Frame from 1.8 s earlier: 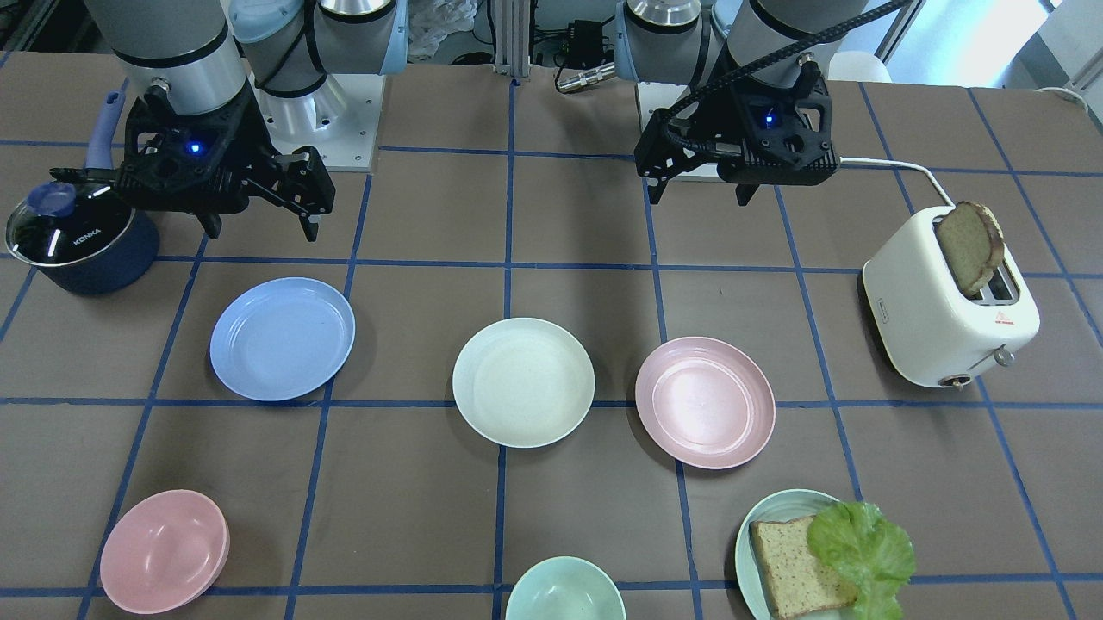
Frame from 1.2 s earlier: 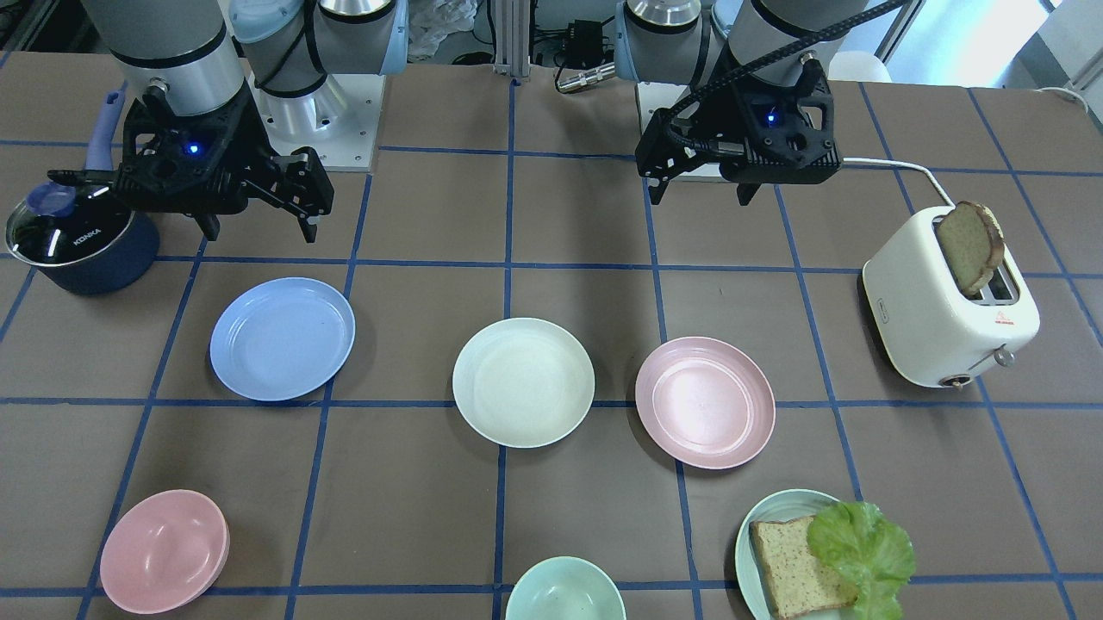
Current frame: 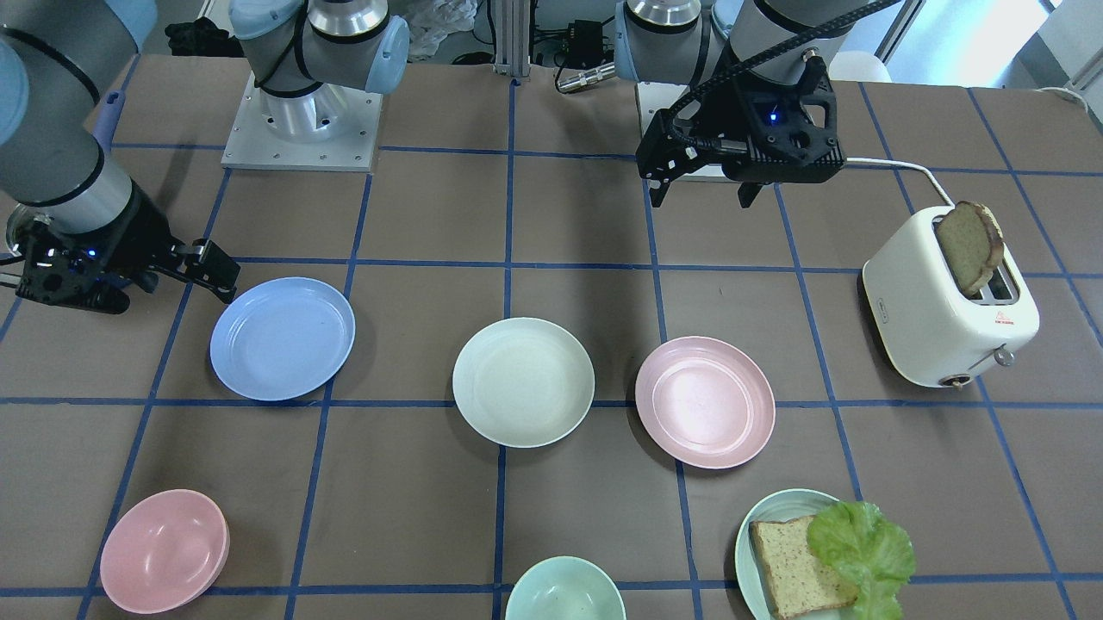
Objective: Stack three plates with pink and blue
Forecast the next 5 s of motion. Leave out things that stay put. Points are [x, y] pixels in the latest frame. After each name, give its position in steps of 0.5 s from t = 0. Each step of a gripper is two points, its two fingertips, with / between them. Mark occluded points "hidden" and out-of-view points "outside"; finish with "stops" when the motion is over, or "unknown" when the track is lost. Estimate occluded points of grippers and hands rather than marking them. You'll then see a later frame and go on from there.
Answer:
pink plate: [705, 401] [705, 401] [705, 401] [705, 401] [705, 401] [705, 401] [705, 401] [705, 401] [705, 401] [684, 394] [654, 385]
robot's left gripper: [739, 201]/[658, 201] [739, 200]/[658, 200] [739, 200]/[658, 200] [739, 200]/[658, 200] [739, 201]/[658, 201] [739, 203]/[659, 203] [720, 279]/[647, 281] [691, 357]/[631, 360] [660, 372]/[612, 373] [640, 382]/[634, 382] [629, 382]/[626, 382]
robot's right gripper: [231, 295]/[161, 286] [236, 328]/[182, 320] [241, 329]/[197, 325] [230, 328]/[208, 326] [237, 332]/[219, 331] [227, 333]/[226, 333] [209, 337]/[207, 337] stops

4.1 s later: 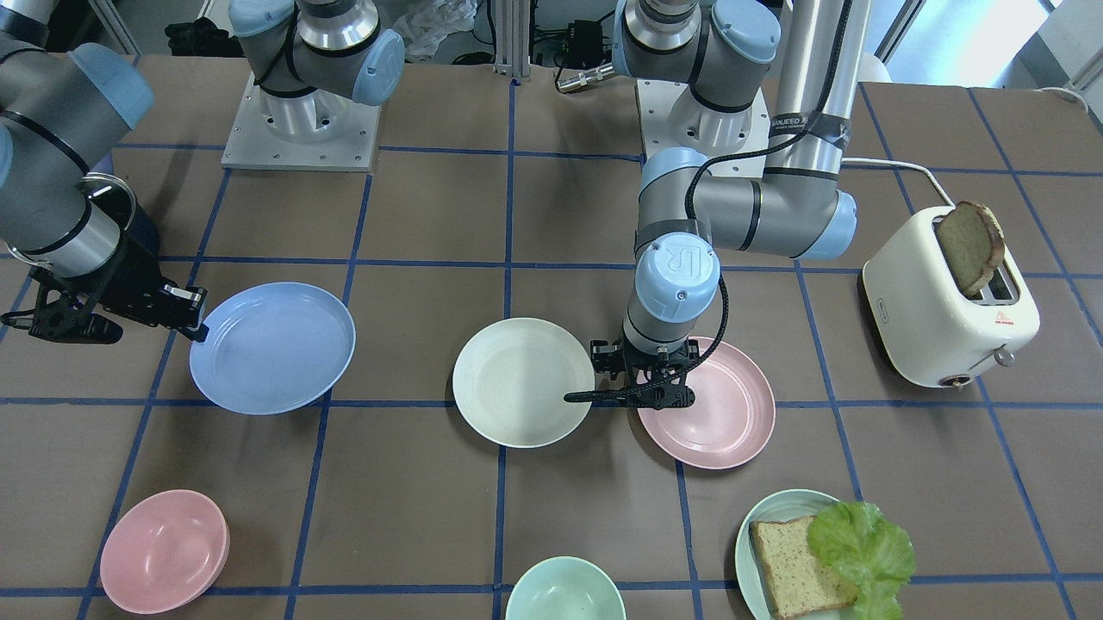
blue plate: [272, 348] [272, 349] [271, 349] [267, 350] [264, 350] [266, 352] [303, 358] [380, 367] [466, 372] [501, 374] [512, 375]
pink plate: [705, 401] [675, 392] [645, 382] [588, 371] [535, 367] [528, 375] stops
robot's left gripper: [655, 375]/[614, 376] [645, 384]/[641, 384] [604, 377]/[600, 377] [504, 352]/[501, 352] [465, 358]/[462, 358] [481, 365]/[439, 368] [549, 331]/[474, 334] [654, 239]/[573, 242] [706, 200]/[626, 207] [735, 197]/[655, 201] [741, 195]/[660, 200]
robot's right gripper: [205, 336]/[204, 336] [206, 337]/[204, 337] [203, 338]/[202, 338] [196, 339]/[194, 338] [194, 339]/[192, 339] [194, 339]/[192, 339] [223, 342]/[221, 342] [311, 341]/[309, 341] [406, 340]/[404, 340] [439, 341]/[437, 341] [455, 339]/[453, 338]

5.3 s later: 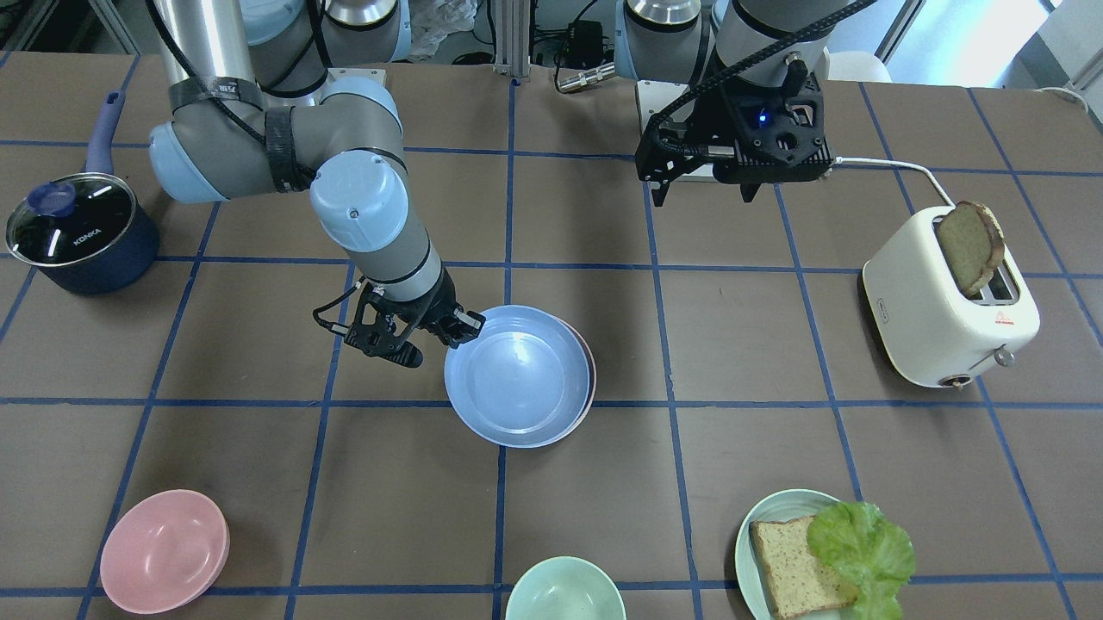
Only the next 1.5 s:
robot's right gripper: [459, 346]/[438, 338] [392, 368]/[337, 358] [308, 304]/[227, 302] [294, 235]/[202, 238]

